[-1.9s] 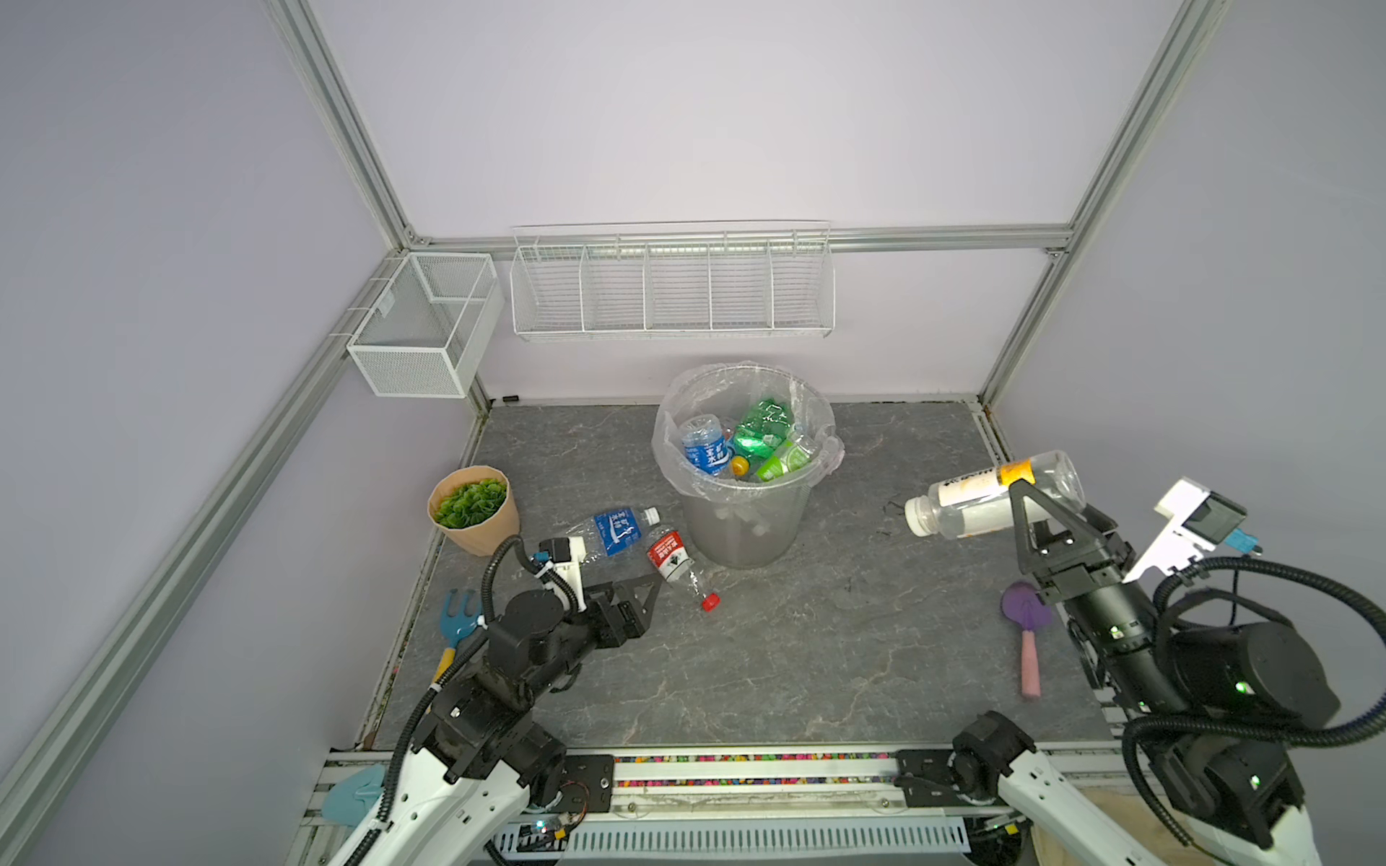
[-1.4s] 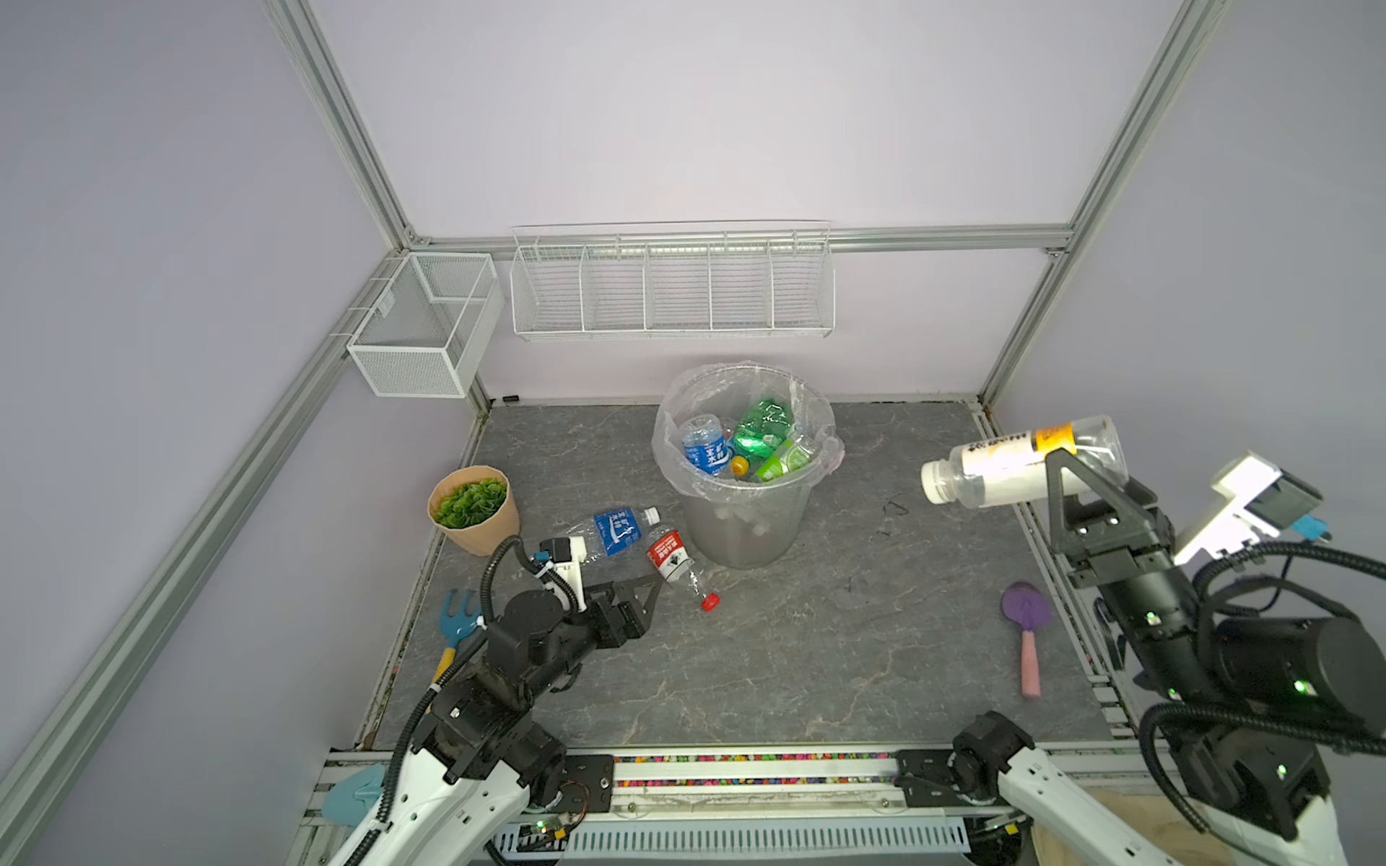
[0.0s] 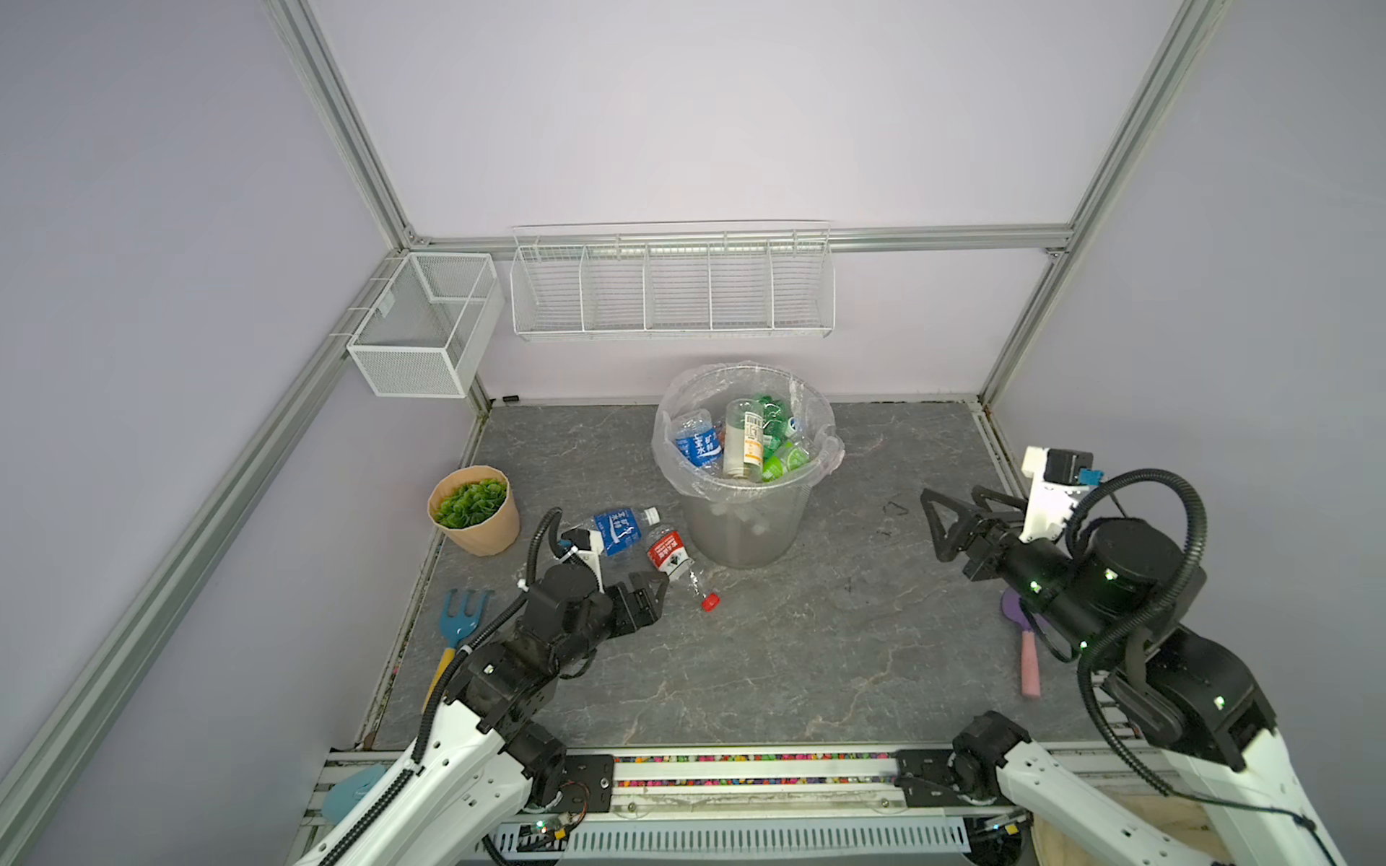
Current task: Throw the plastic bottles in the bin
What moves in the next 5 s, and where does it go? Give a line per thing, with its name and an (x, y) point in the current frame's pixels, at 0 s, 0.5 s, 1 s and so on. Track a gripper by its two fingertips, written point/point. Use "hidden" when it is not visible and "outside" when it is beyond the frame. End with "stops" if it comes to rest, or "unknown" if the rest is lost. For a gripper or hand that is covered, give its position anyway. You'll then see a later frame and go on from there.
left gripper: (643, 569)/(667, 576) (651, 565)/(675, 574) (657, 556)/(682, 569) (662, 551)/(687, 562) (667, 550)/(692, 560) (670, 552)/(697, 558) (673, 556)/(701, 557) (673, 561)/(706, 554) (673, 563)/(704, 556) (669, 567)/(695, 559) (662, 560)/(687, 552)
right gripper: (923, 491)/(974, 487) (926, 519)/(978, 520) (932, 537)/(984, 542) (939, 550)/(991, 558) (943, 561)/(995, 569) (945, 567)/(997, 575) (946, 571)/(998, 579) stops

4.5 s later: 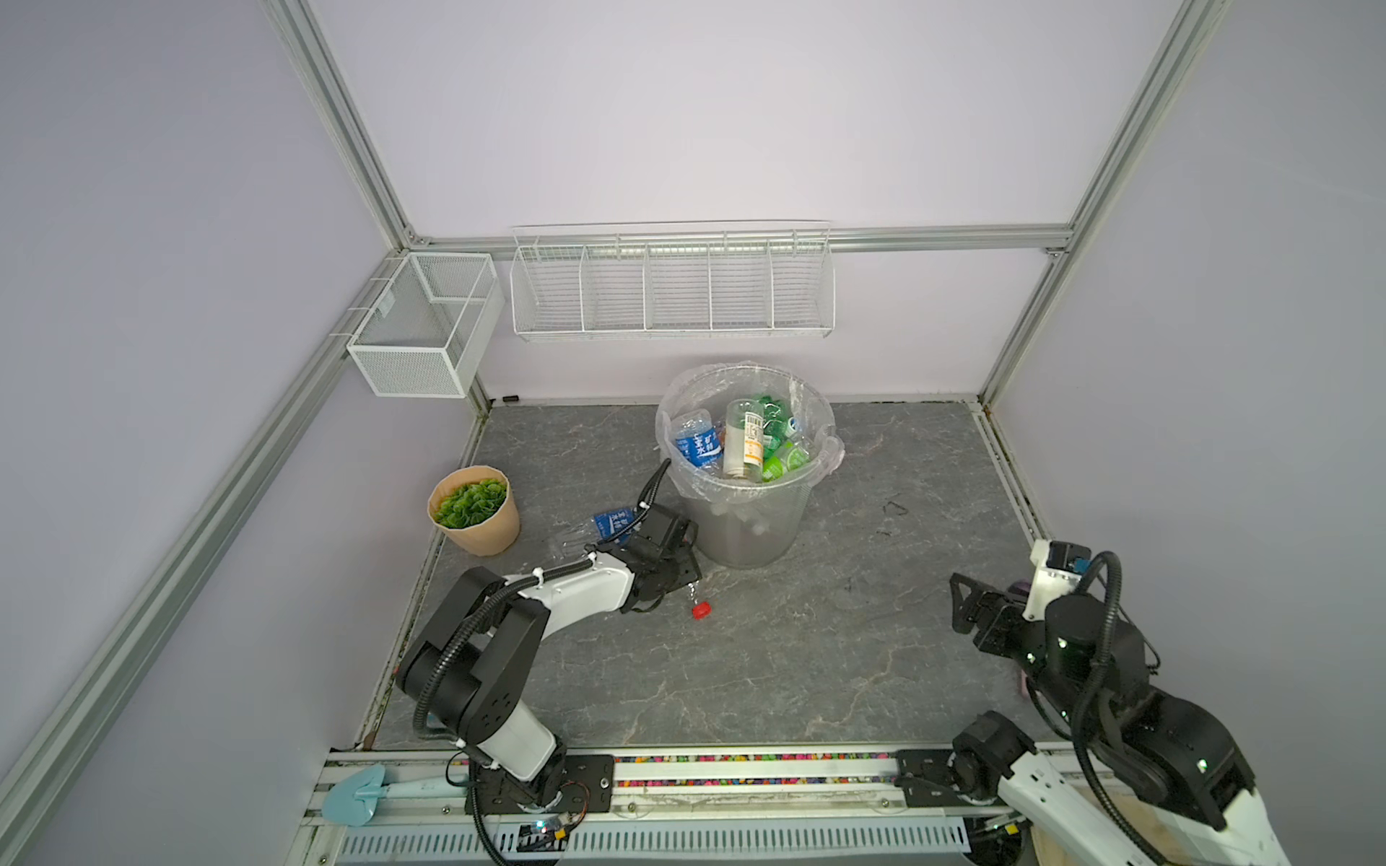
bottle with red label and red cap: (680, 565) (672, 560) (665, 554) (643, 522) (621, 491) (638, 455) (643, 436) (649, 412) (688, 392) (728, 373) (773, 408)
left gripper: (669, 567)/(695, 559) (662, 560)/(687, 552) (654, 552)/(678, 546) (632, 520)/(656, 513) (606, 489)/(639, 478) (621, 457)/(655, 444) (626, 438)/(660, 425) (634, 413)/(669, 401) (674, 390)/(709, 382) (714, 367)/(749, 362) (753, 345)/(784, 348)

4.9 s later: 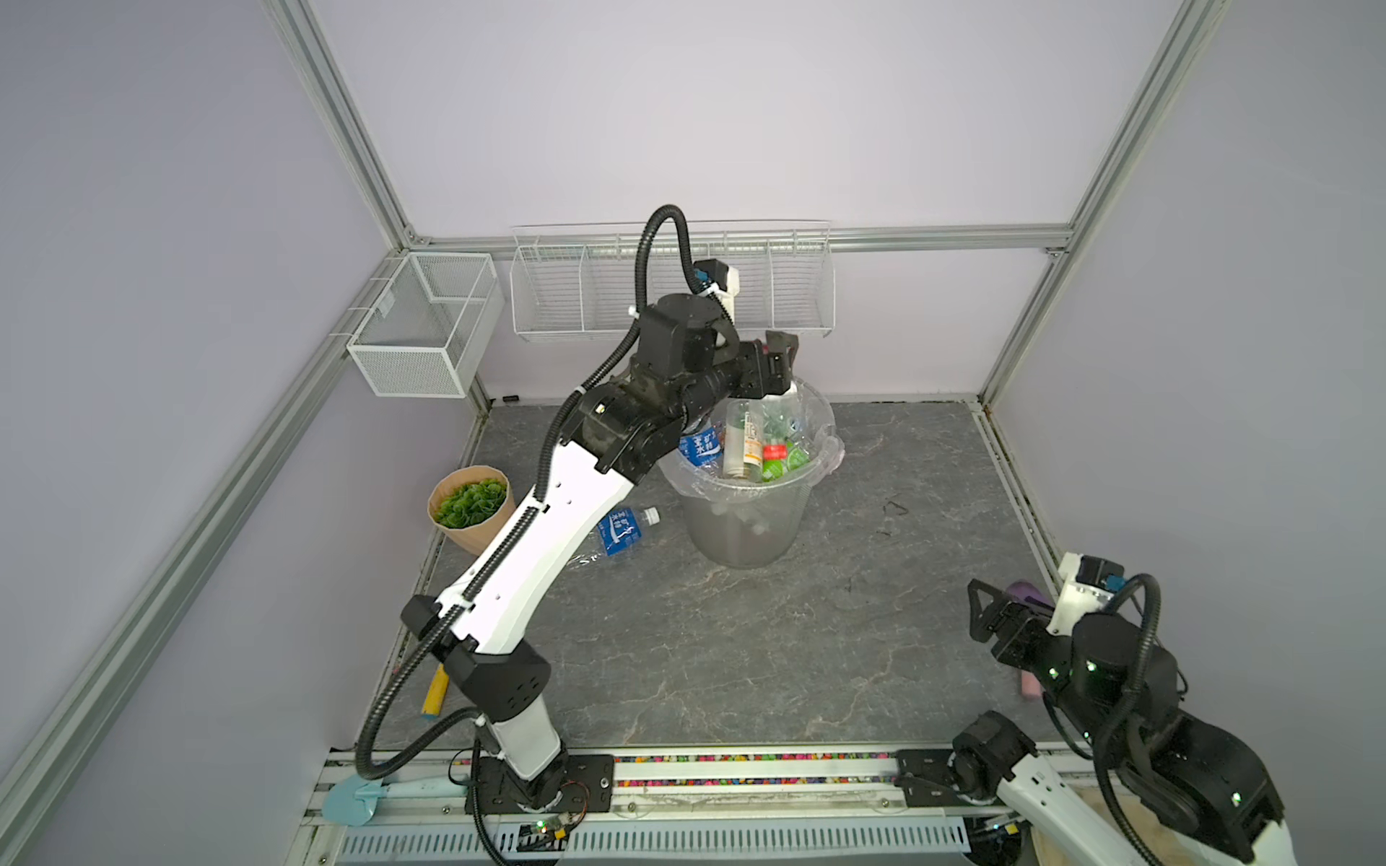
bottle with blue label and white cap: (602, 535) (602, 535) (602, 535) (602, 535) (602, 535) (603, 536) (630, 559) (651, 579) (655, 588) (689, 593) (715, 602)
left gripper: (767, 333)/(797, 338) (697, 392)/(734, 388) (632, 419)/(655, 431) (593, 438)/(615, 457) (590, 457)/(612, 482) (597, 473)/(616, 499) (617, 503)/(633, 532) (637, 537)/(656, 562) (652, 566)/(677, 582) (682, 580)/(711, 593) (705, 596)/(735, 607)
right gripper: (970, 580)/(1022, 595) (977, 585)/(1029, 600) (971, 586)/(1023, 602) (968, 588)/(1019, 604) (965, 591)/(1013, 607) (959, 594)/(1007, 610) (956, 597)/(1002, 612) (953, 599)/(997, 614) stops

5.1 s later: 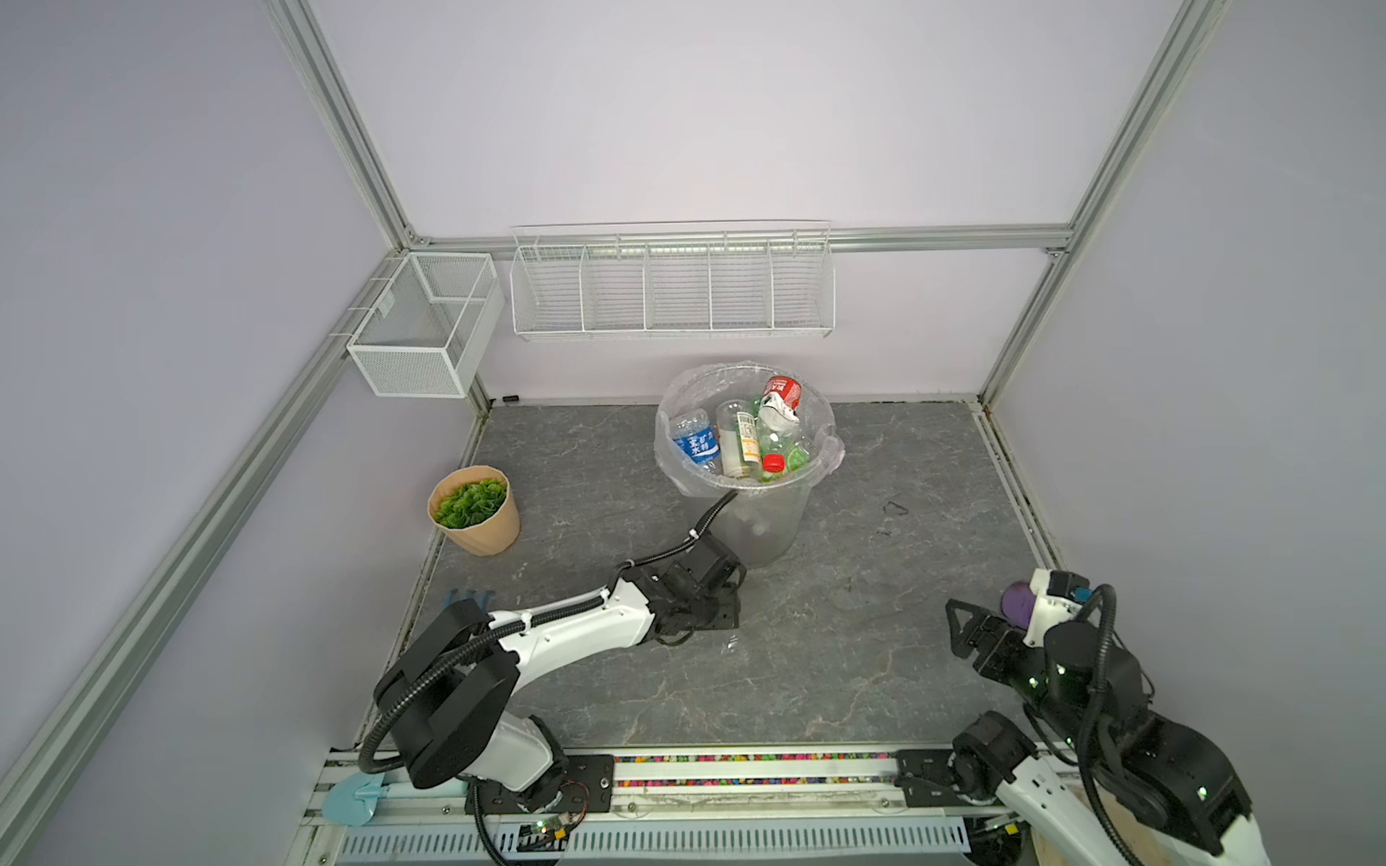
bottle with blue label and white cap: (719, 604) (721, 611) (719, 628) (728, 613) (742, 598) (761, 597) (771, 593) (773, 587) (782, 584) (824, 571) (877, 537)
left gripper: (708, 600)/(738, 611) (710, 606)/(736, 617) (708, 613)/(723, 628) (714, 604)/(725, 615) (727, 593)/(736, 602) (743, 595)/(752, 604) (754, 593)/(762, 602) (757, 593)/(764, 604) (741, 594)/(755, 605) (703, 597)/(719, 598) (676, 596)/(702, 598)
right gripper: (946, 602)/(988, 617) (946, 602)/(988, 617) (936, 602)/(972, 617) (854, 604)/(884, 608) (802, 618)/(826, 613) (766, 628)/(783, 612) (754, 622)/(773, 605) (760, 602)/(773, 593) (767, 597)/(782, 589) (812, 584)/(828, 577) (861, 551)/(878, 544)

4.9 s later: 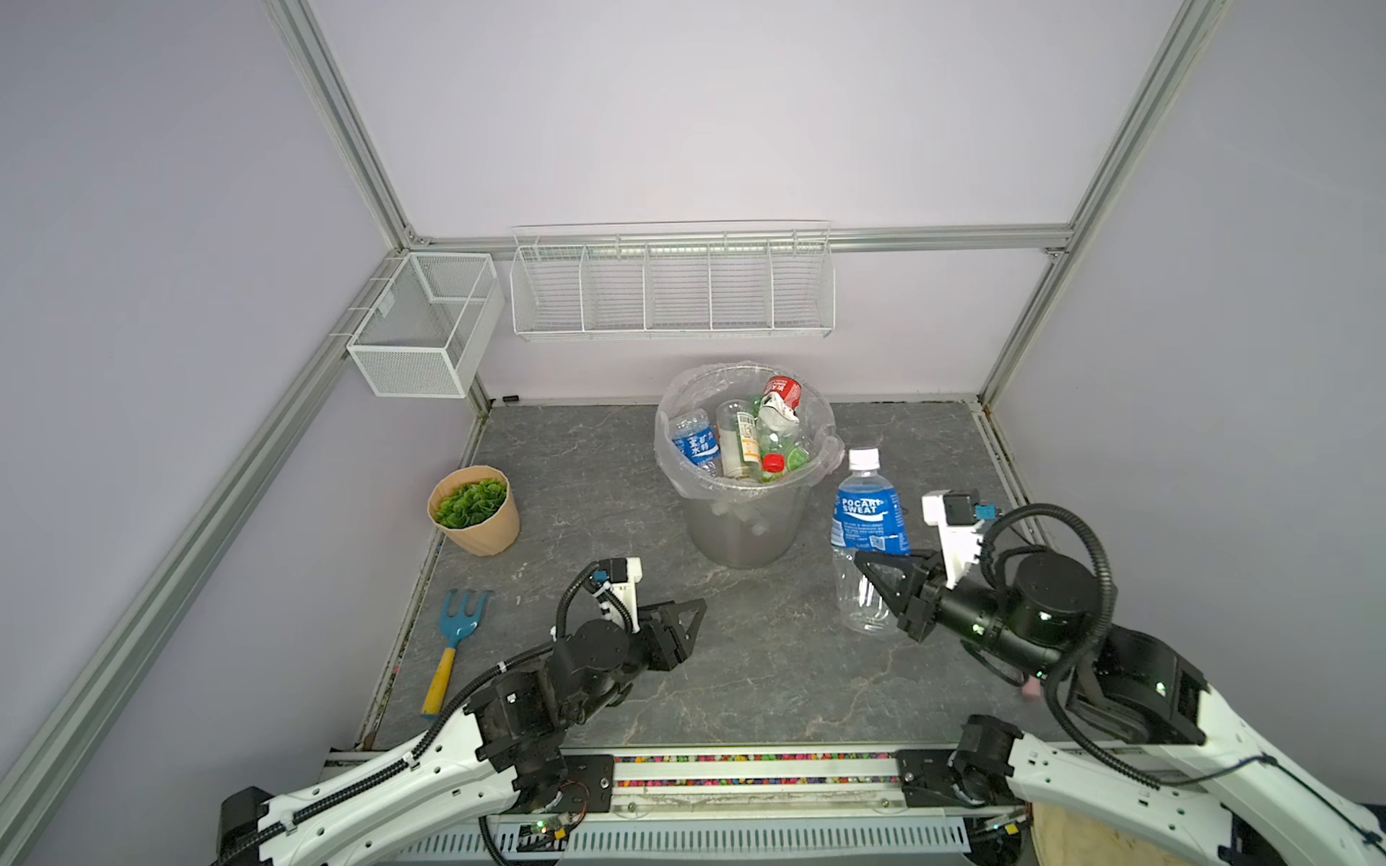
bottle with blue label and white cap: (868, 543) (912, 513) (858, 420) (737, 398) (705, 398) stops
left gripper: (684, 600)/(708, 602) (643, 582)/(678, 582) (624, 580)/(663, 582) (606, 584)/(643, 584) (604, 583)/(642, 583) (596, 577)/(640, 575) (555, 565)/(613, 558) (530, 549)/(603, 539) stops
right gripper: (853, 556)/(871, 550) (893, 528)/(910, 521) (840, 439)/(859, 432) (799, 461)/(841, 443) (834, 486)/(884, 462) (874, 505)/(927, 488) (907, 519)/(968, 509) (919, 529)/(987, 525) (922, 538)/(994, 537) (924, 546)/(999, 546) (926, 553)/(1004, 555)

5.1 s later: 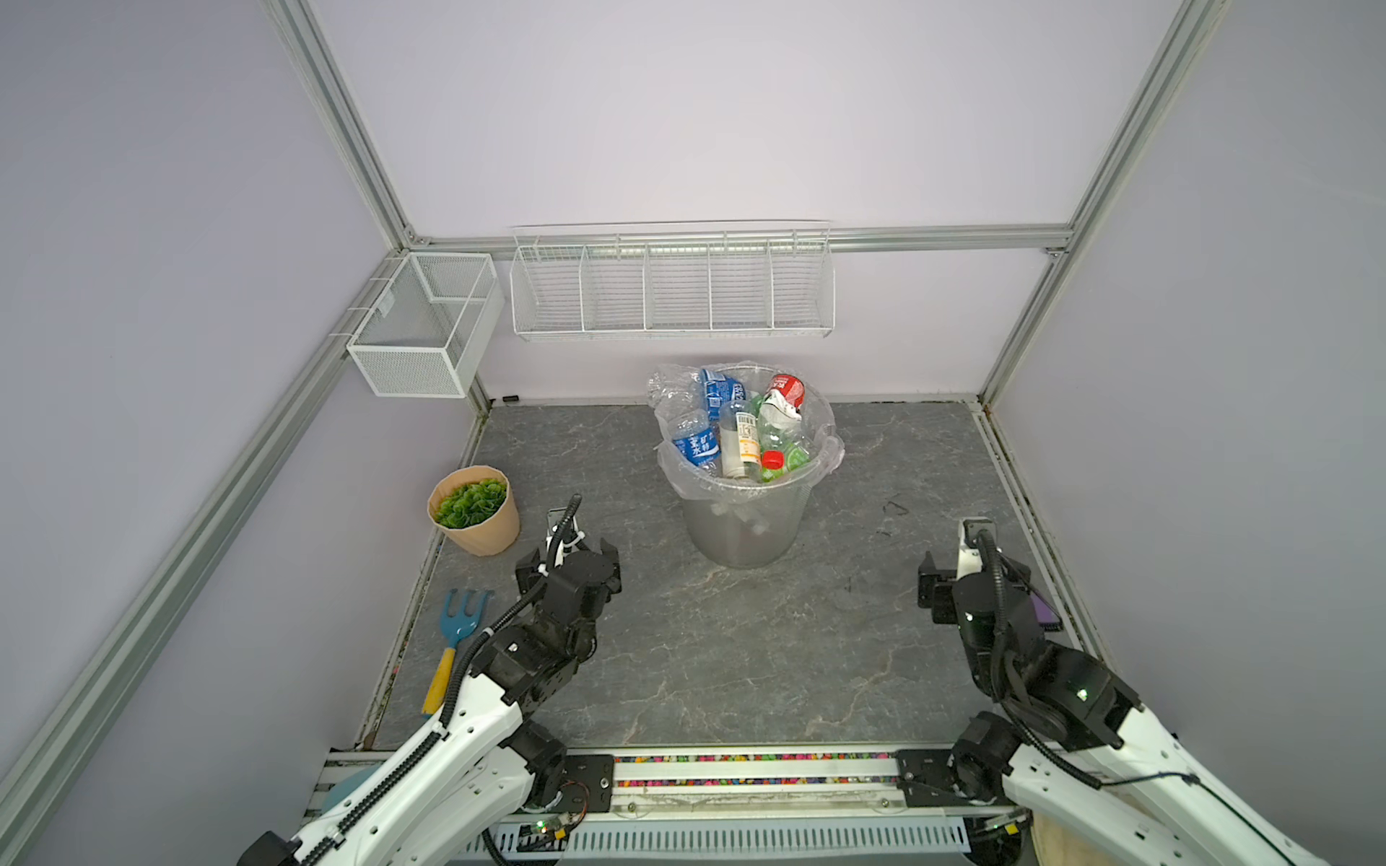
right gripper: (927, 554)/(1005, 556) (920, 565)/(998, 567) (912, 569)/(990, 569) (909, 574)/(987, 574) (908, 571)/(988, 573) (909, 565)/(989, 567) (907, 555)/(987, 557) (903, 541)/(981, 544) stops

